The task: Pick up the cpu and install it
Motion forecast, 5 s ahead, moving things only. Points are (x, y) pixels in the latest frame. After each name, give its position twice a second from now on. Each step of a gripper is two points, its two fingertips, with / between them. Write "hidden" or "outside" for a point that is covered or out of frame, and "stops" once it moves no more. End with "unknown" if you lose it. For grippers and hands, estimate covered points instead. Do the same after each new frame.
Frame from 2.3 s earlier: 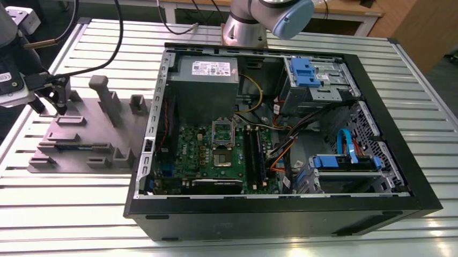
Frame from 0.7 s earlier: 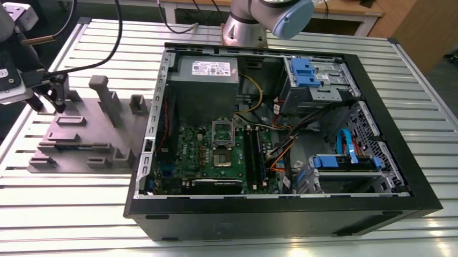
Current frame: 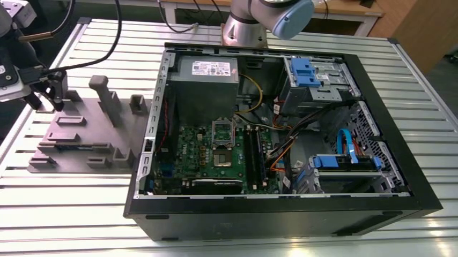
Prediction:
silver square CPU chip: (46, 106) (45, 105) (44, 104) (43, 102) (41, 101) (40, 99) (39, 98) (38, 97) (37, 96) stops
gripper: (62, 112)/(42, 111) (61, 110)/(41, 109) (60, 109)/(40, 108) (59, 108)/(39, 107) (58, 107)/(38, 106) (57, 106)/(37, 105) (56, 104)/(36, 103) (55, 103)/(34, 102) (54, 102)/(33, 100) stops

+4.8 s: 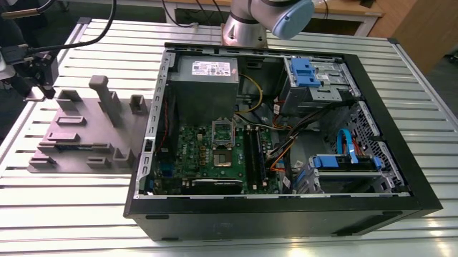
silver square CPU chip: (35, 94) (34, 93) (33, 91) (32, 90) (31, 89) (30, 88) (29, 86) (28, 85) stops
gripper: (52, 100)/(32, 99) (52, 99)/(31, 98) (51, 98)/(30, 96) (50, 96)/(29, 95) (49, 95)/(28, 94) (48, 94)/(26, 93) (47, 93)/(25, 92) (46, 92)/(24, 91) (45, 91)/(24, 90) stops

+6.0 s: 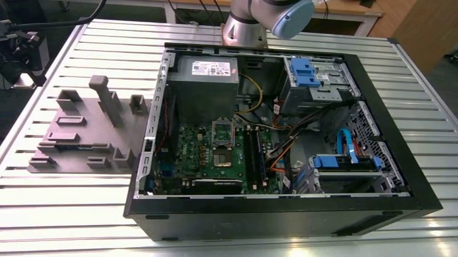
silver square CPU chip: (24, 81) (24, 81) (23, 80) (23, 79) (22, 79) (21, 78) (20, 77) (20, 76) (19, 75) (18, 73) (16, 72)
gripper: (42, 87)/(20, 86) (42, 87)/(20, 86) (42, 86)/(20, 85) (41, 86)/(19, 85) (41, 85)/(18, 84) (40, 84)/(17, 83) (39, 83)/(16, 82) (38, 82)/(16, 81) (37, 81)/(15, 80) (37, 80)/(14, 78) (35, 78)/(12, 77)

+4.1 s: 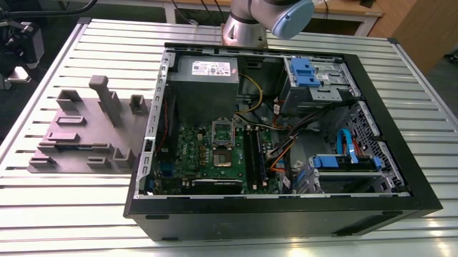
silver square CPU chip: (19, 75) (17, 73) (16, 72) (15, 70) (14, 69) (13, 68) (11, 66) (10, 65) (10, 64) stops
gripper: (37, 81)/(14, 79) (36, 80)/(13, 78) (35, 78)/(12, 76) (34, 77)/(10, 75) (33, 75)/(9, 74) (32, 74)/(8, 73) (31, 73)/(7, 71) (30, 72)/(6, 70) (29, 71)/(5, 69) stops

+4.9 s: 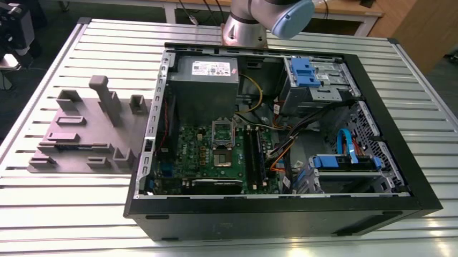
silver square CPU chip: (9, 62) (8, 61) (7, 60) (6, 59) (5, 58) (4, 57) (3, 56) stops
gripper: (28, 69)/(4, 68) (27, 68)/(3, 67) (26, 67)/(2, 65) (25, 66)/(0, 64) (25, 65)/outside (24, 65)/outside (23, 63)/outside stops

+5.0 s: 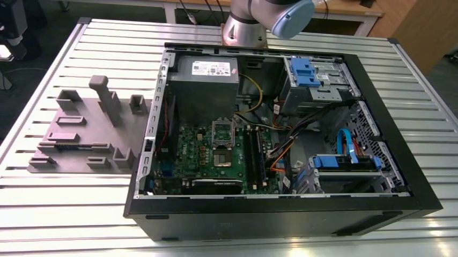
silver square CPU chip: (1, 53) (0, 51) (0, 49) (0, 47) (0, 46) (0, 45) (0, 44) (0, 44) hidden hidden hidden
gripper: (21, 61)/outside (19, 58)/outside (17, 56)/outside (16, 54)/outside (15, 53)/outside (14, 52)/outside (13, 51)/outside (13, 50)/outside (12, 50)/outside (11, 48)/outside (9, 46)/outside

